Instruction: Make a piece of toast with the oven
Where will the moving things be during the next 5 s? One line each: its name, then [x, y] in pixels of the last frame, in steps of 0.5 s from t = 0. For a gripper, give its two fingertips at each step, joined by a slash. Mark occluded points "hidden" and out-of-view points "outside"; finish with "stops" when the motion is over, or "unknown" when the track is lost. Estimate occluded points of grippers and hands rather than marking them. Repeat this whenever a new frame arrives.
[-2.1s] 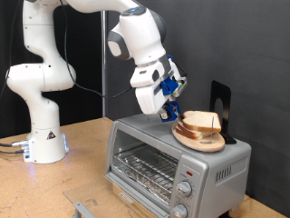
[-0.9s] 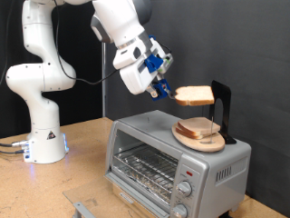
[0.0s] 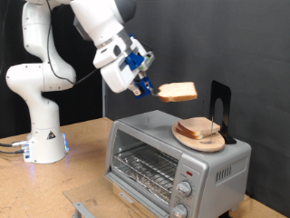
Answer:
slice of white bread: [178, 92] [150, 92] [131, 96] [126, 110] [118, 140] [115, 159] [117, 166] [123, 164] [130, 162] [137, 158] [144, 155]
serving fork with blue grip block: [148, 89] [122, 89] [104, 93] [99, 107] [92, 134] [88, 151] [90, 157] [95, 155] [100, 152] [106, 147] [112, 142]
gripper: [139, 93]/[144, 85] [112, 93]/[118, 84] [94, 95]/[101, 87] [90, 108]/[98, 101] [84, 136]/[93, 127] [80, 159]/[89, 150] [79, 161]/[86, 152] [88, 157]/[92, 147] [95, 155]/[96, 147] [103, 151]/[104, 144] [108, 143]/[108, 136]

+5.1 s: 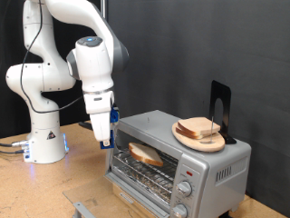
slice of white bread: [145, 154] [149, 157] [152, 160] stops
serving fork with blue grip block: [113, 141] [104, 144] [95, 147] [89, 145] [88, 135] [89, 120] [108, 106] [129, 98] [144, 99] [152, 104] [152, 111]
gripper: [107, 143]/[108, 136] [100, 146]/[101, 138] [90, 150]/[93, 141] [81, 148]/[85, 139] [81, 142]/[84, 132] [81, 122]/[85, 112] [98, 111]/[100, 103] [126, 98]/[127, 91] [144, 98]/[145, 93] [148, 105]/[148, 99] [147, 111]/[147, 100]

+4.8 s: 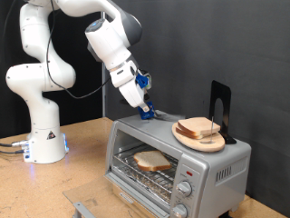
gripper: [147, 109]/[148, 100] [146, 110]/[147, 99] [138, 103]/[140, 91] [121, 103]/[122, 90] [88, 106]/[94, 93] [79, 110]/[87, 92] [61, 120]/[74, 96] [40, 131]/[55, 106] [28, 136]/[44, 110] [19, 154]/[38, 128] [17, 168]/[37, 143]

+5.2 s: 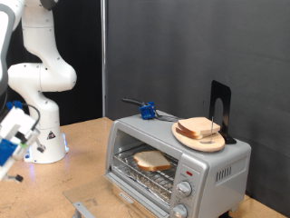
glass oven door with grey handle: [111, 206] [111, 206] [111, 206] [111, 204] [115, 195] [122, 182] [131, 173] [138, 167] [142, 164] stops
gripper: [23, 179]/[42, 154] [30, 200]/[50, 175] [53, 209]/[71, 185] [72, 199]/[87, 175] [76, 178]/[88, 152] [85, 154]/[93, 127] [102, 141]/[110, 115] [102, 145]/[112, 121] [81, 148]/[93, 123] [81, 132]/[89, 107] [90, 139]/[100, 111]

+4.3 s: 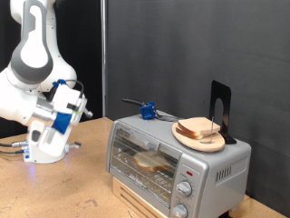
gripper: [80, 143]/[91, 119] [86, 132]/[95, 105] [93, 138]/[102, 110] [110, 149]/[120, 121] [121, 150]/[131, 122] [138, 160]/[149, 131] [152, 159]/[159, 127] [164, 193]/[171, 159] outside/[166, 192] outside/[167, 205] outside/[169, 208]

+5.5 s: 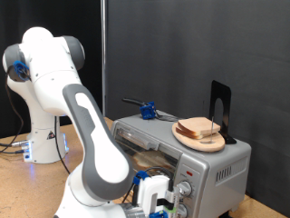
gripper: outside/[180, 202] outside/[182, 202] outside/[183, 204] outside/[184, 208] outside/[185, 208] outside/[183, 206] [185, 216]/[182, 203] [184, 216]/[181, 203] outside/[175, 211] outside/[172, 213] outside/[178, 207]

